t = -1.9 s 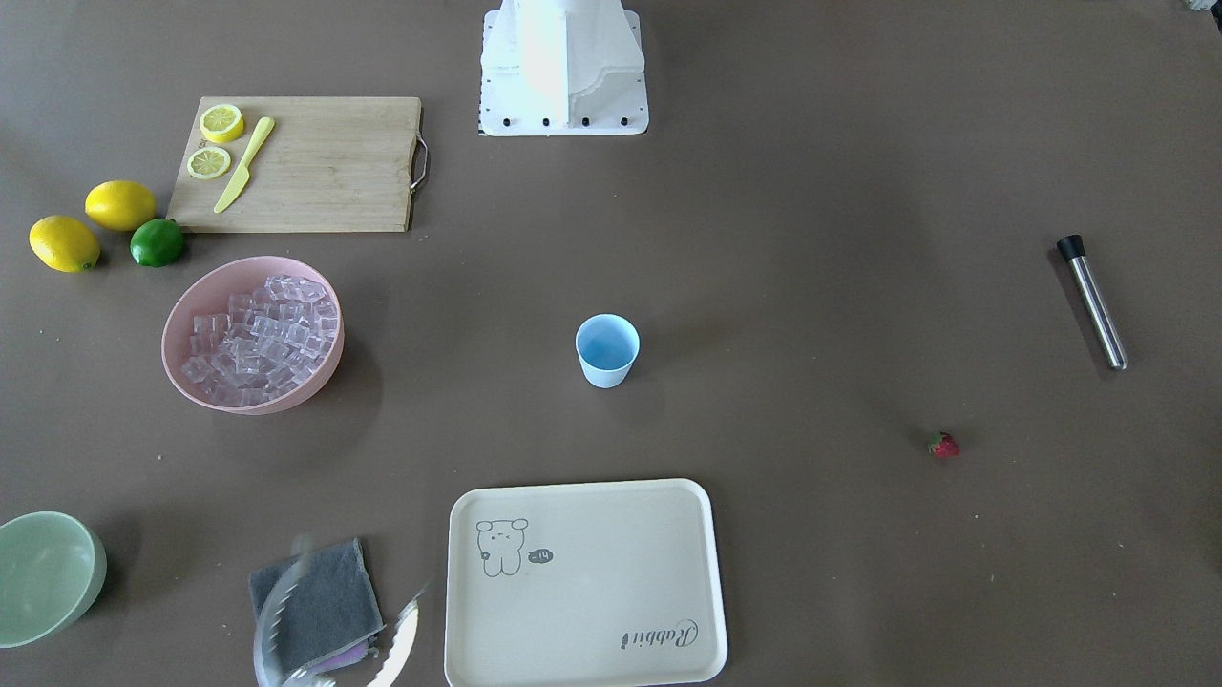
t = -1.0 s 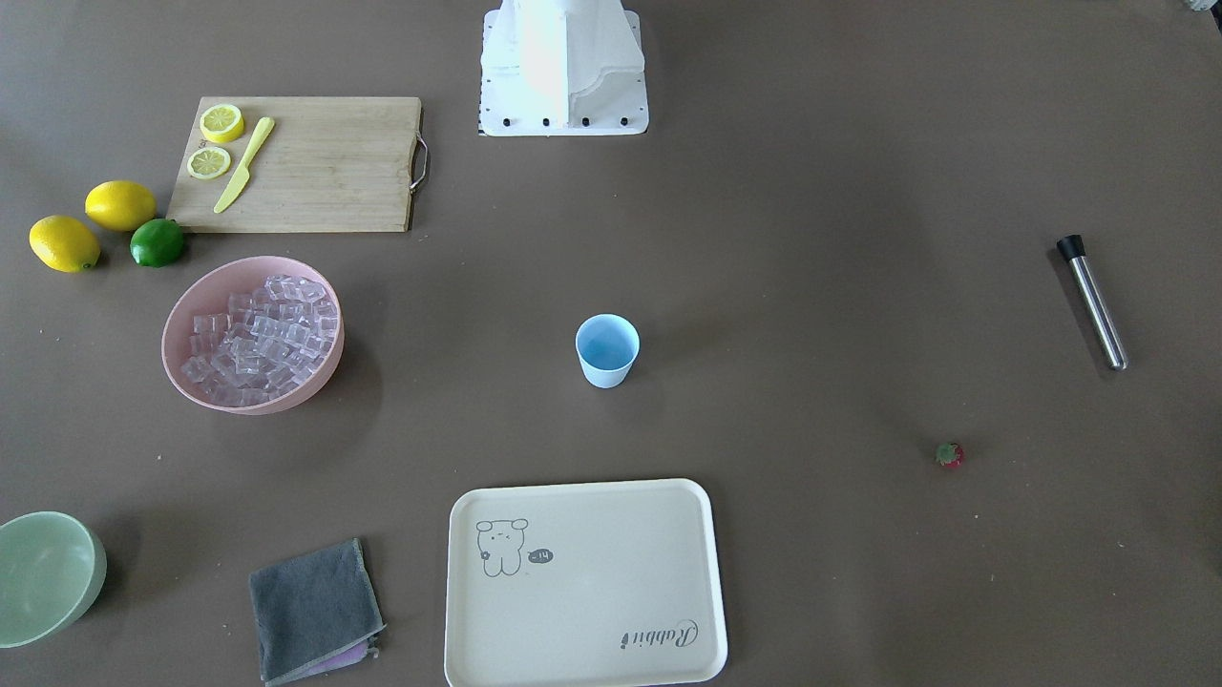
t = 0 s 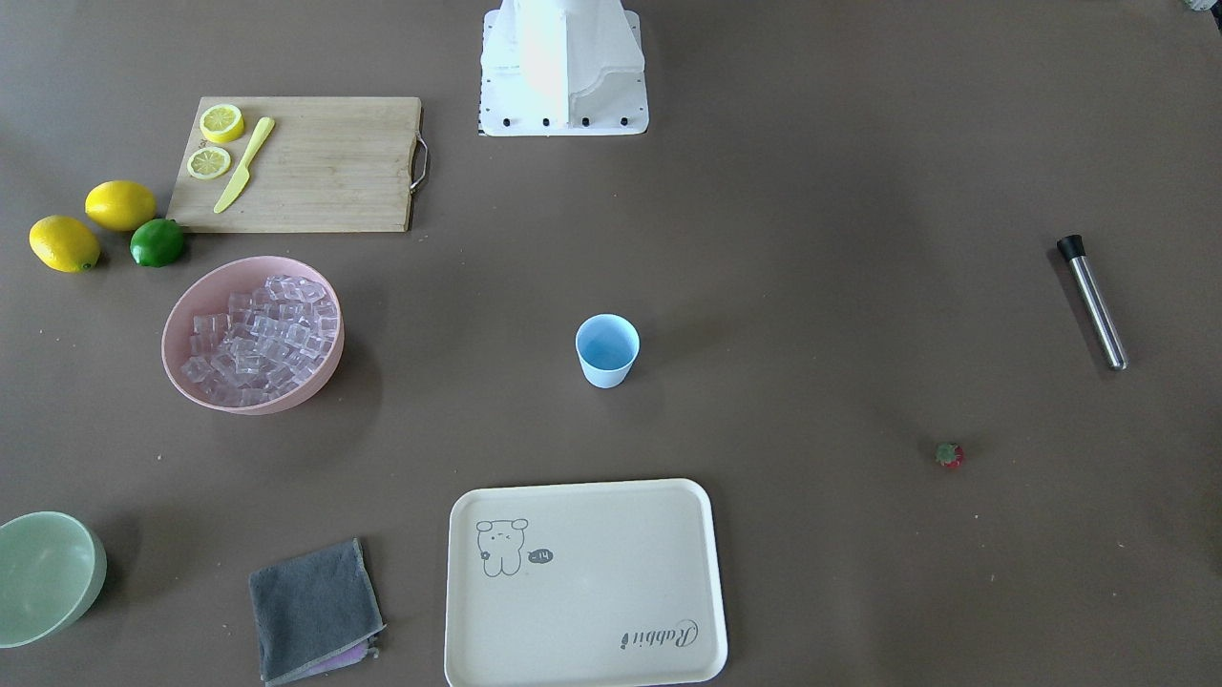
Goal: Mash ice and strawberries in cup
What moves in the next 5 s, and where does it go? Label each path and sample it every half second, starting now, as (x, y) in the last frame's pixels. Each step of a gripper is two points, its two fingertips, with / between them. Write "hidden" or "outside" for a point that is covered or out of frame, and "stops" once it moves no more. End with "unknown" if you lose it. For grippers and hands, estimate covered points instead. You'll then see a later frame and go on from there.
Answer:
clear ice cube: (241, 361) (241, 361) (241, 361) (241, 361) (241, 361) (241, 361) (241, 361) (275, 358) (378, 349) (481, 341) (535, 345)
robot's right gripper: outside outside (67, 247)/outside (218, 287)/(140, 316) (265, 328)/(195, 349) (279, 355)/(227, 368) (269, 363)/(227, 373) (265, 361)/(224, 371) (315, 348)/(273, 359) (485, 342)/(445, 348) (626, 337)/(587, 338)

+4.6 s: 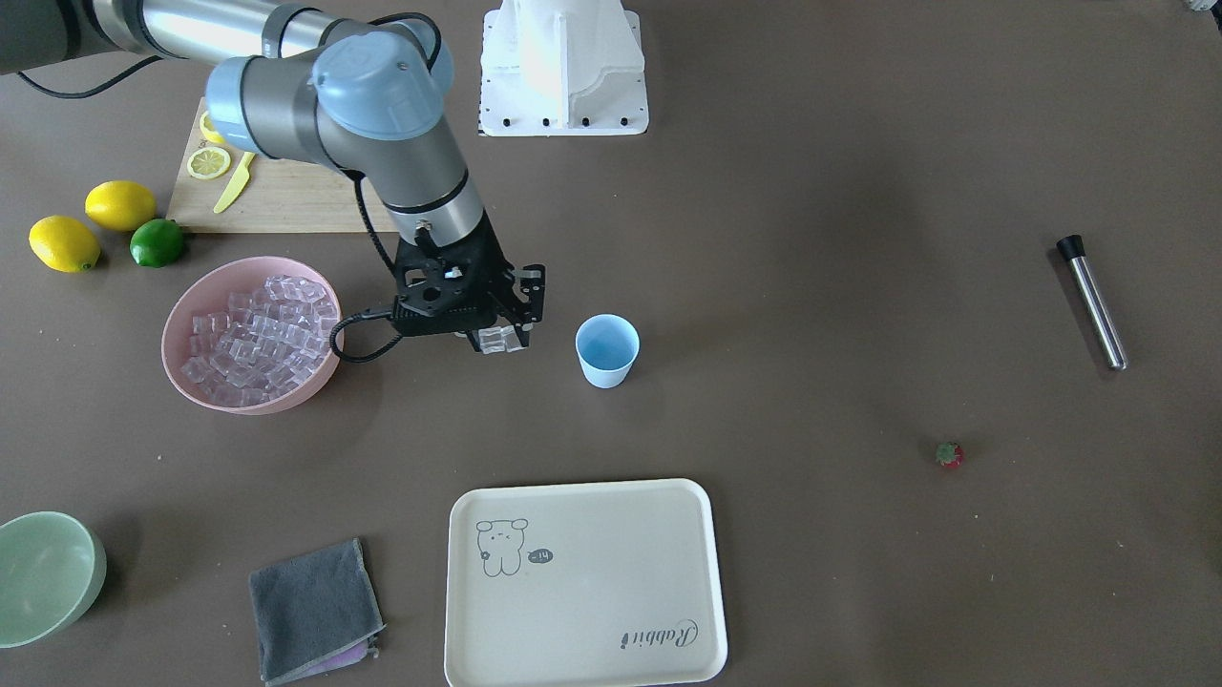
clear ice cube: (498, 340) (543, 346) (587, 352) (609, 355) stops
robot's right gripper: (520, 343)/(479, 348) (630, 336)/(590, 337) (628, 337)/(587, 338) (635, 330)/(570, 334) (485, 320)/(419, 333) (292, 290)/(223, 305) (276, 313)/(206, 324) (276, 341)/(214, 349) (258, 348)/(206, 354) (260, 348)/(212, 353) (265, 346)/(222, 351)

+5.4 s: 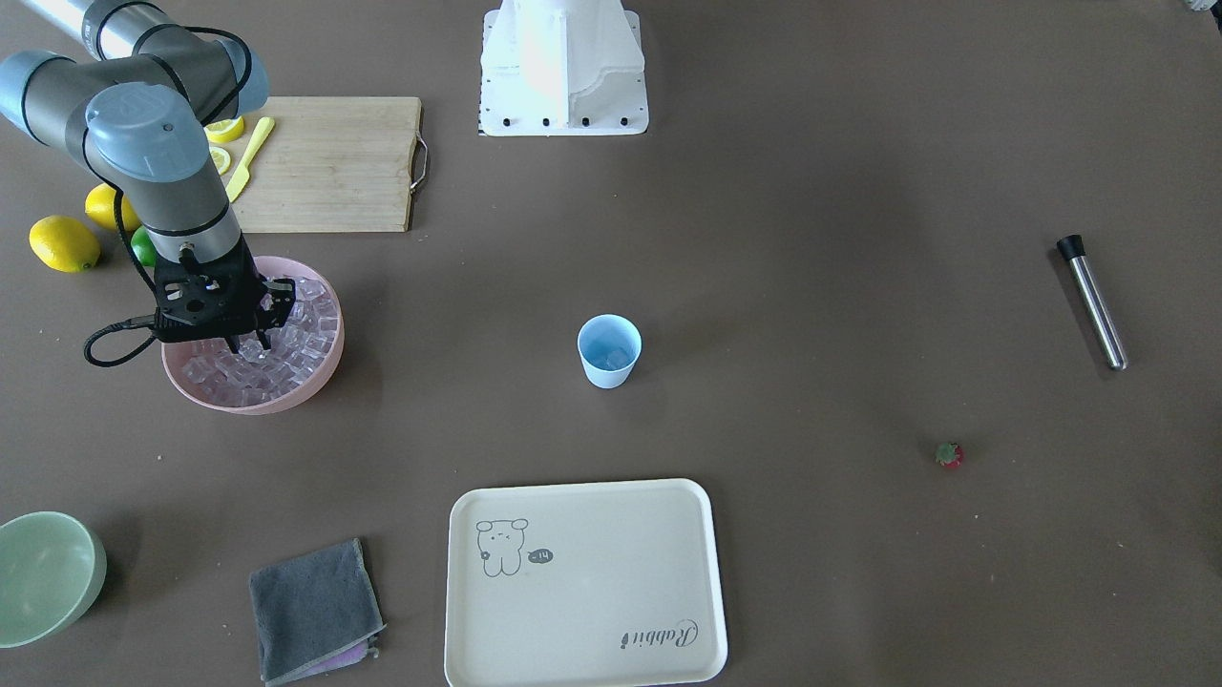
clear ice cube: (250, 347) (309, 343) (369, 339) (428, 334) (489, 339) (550, 343) (601, 347) stops
robot's left gripper: outside outside outside outside outside outside outside outside (1153, 337)/(1082, 332) (1054, 391)/(984, 386) (1006, 415)/(936, 405)
robot's right gripper: (265, 346)/(239, 349) (259, 342)/(239, 345) (269, 336)/(248, 339) (422, 323)/(402, 325) (591, 310)/(571, 311) (608, 321)/(585, 322) (601, 324)/(570, 325) (426, 316)/(349, 330) (127, 305)/(35, 335) outside outside

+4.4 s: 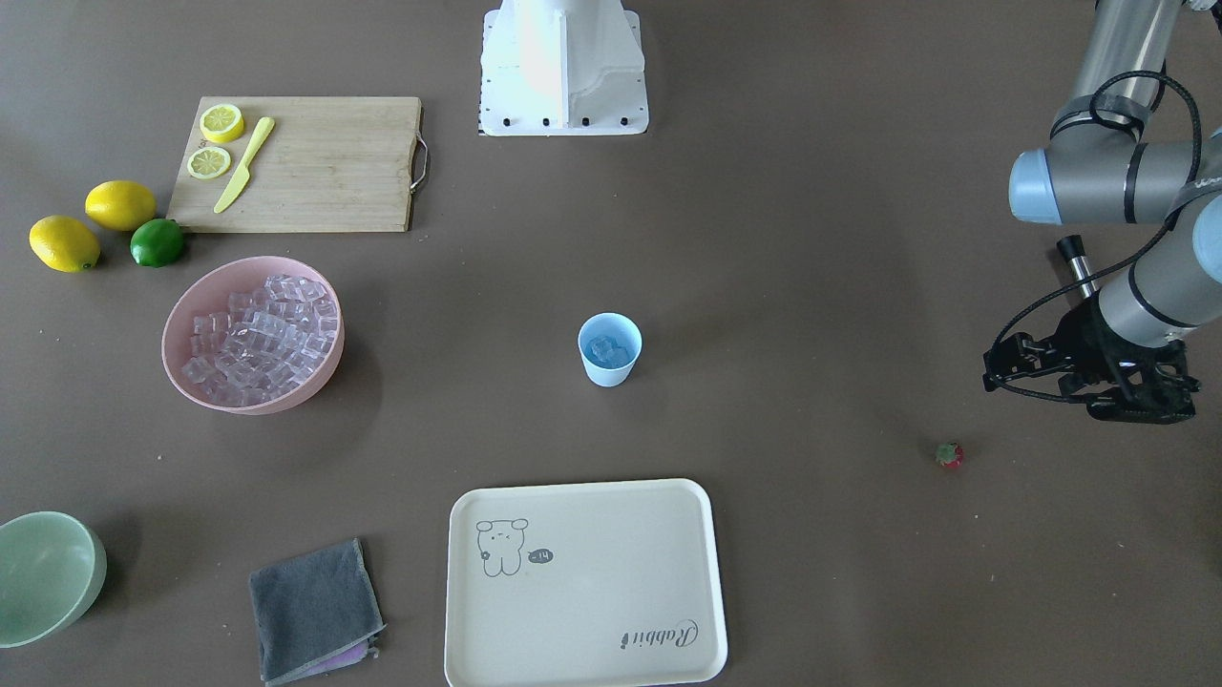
red strawberry: (949, 456) (949, 456) (949, 456) (949, 456) (946, 456) (919, 452) (892, 447) (839, 435) (731, 408) (664, 374) (619, 338)
robot's left gripper: (1062, 389)/(992, 383) (1010, 411)/(940, 402) (995, 437)/(925, 427) (995, 447)/(925, 438) (992, 454)/(930, 446) (966, 457)/(930, 452) (942, 461)/(916, 458) (824, 435)/(799, 437) (721, 406)/(696, 412) (670, 382)/(645, 388) (628, 335)/(603, 341)

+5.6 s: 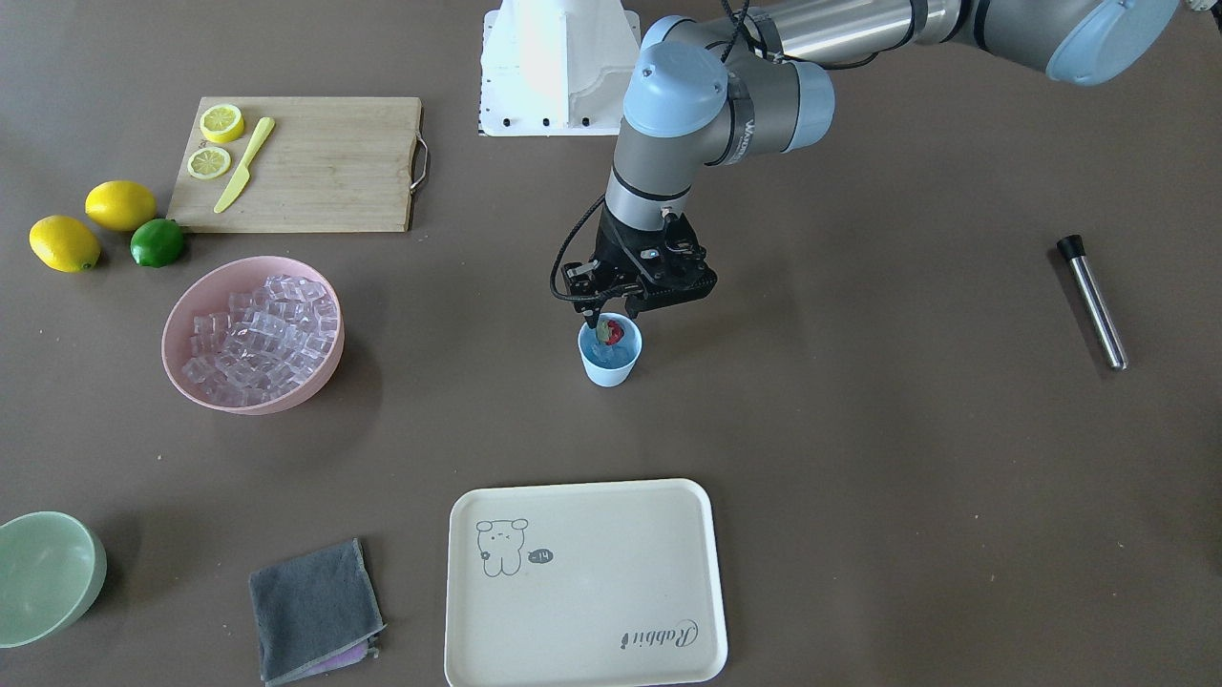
red strawberry: (611, 332) (612, 342) (613, 352) stops
steel muddler with black tip: (1092, 302) (1092, 302) (1092, 302) (1092, 302) (1092, 302) (1092, 302) (1091, 305) (1088, 311) (1061, 321) (947, 338) (833, 355)
robot's left gripper: (624, 314)/(593, 321) (737, 304)/(674, 317) (976, 336)/(910, 346) (1112, 344)/(1050, 348) (1128, 338)/(1068, 341) (1127, 324)/(1076, 327) (1112, 322)/(1091, 323) (1110, 323)/(1092, 323) (1106, 350)/(1087, 349) (1180, 404)/(1153, 405) (971, 409)/(942, 411)

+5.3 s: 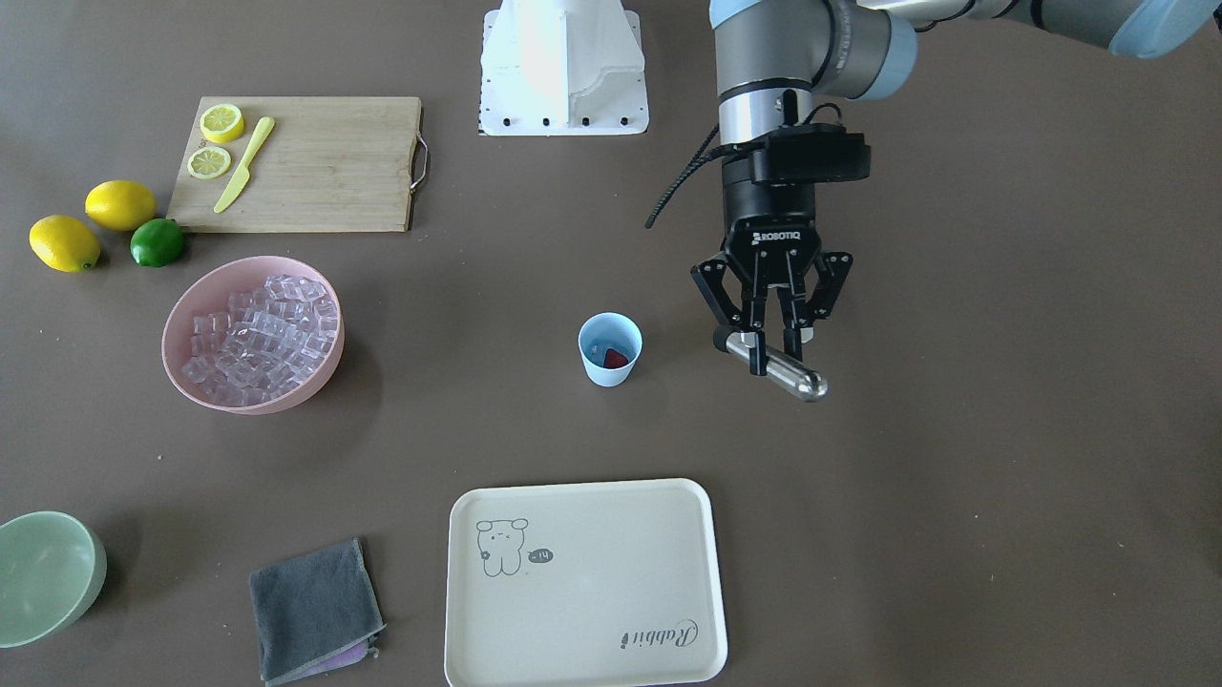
steel muddler with black tip: (769, 365) (715, 357) (660, 349) (629, 342) (623, 334) (623, 337) (645, 342) (688, 339) (731, 336) (866, 330) (1006, 324)
robot's left gripper: (802, 376)/(773, 378) (697, 350)/(669, 353) (656, 345)/(630, 348) (646, 347)/(622, 351) (636, 340)/(611, 344) (644, 339)/(618, 342) (647, 349)/(623, 352) (646, 334)/(620, 336) (740, 344)/(715, 344) (896, 350)/(876, 352) (1064, 340)/(1044, 341)

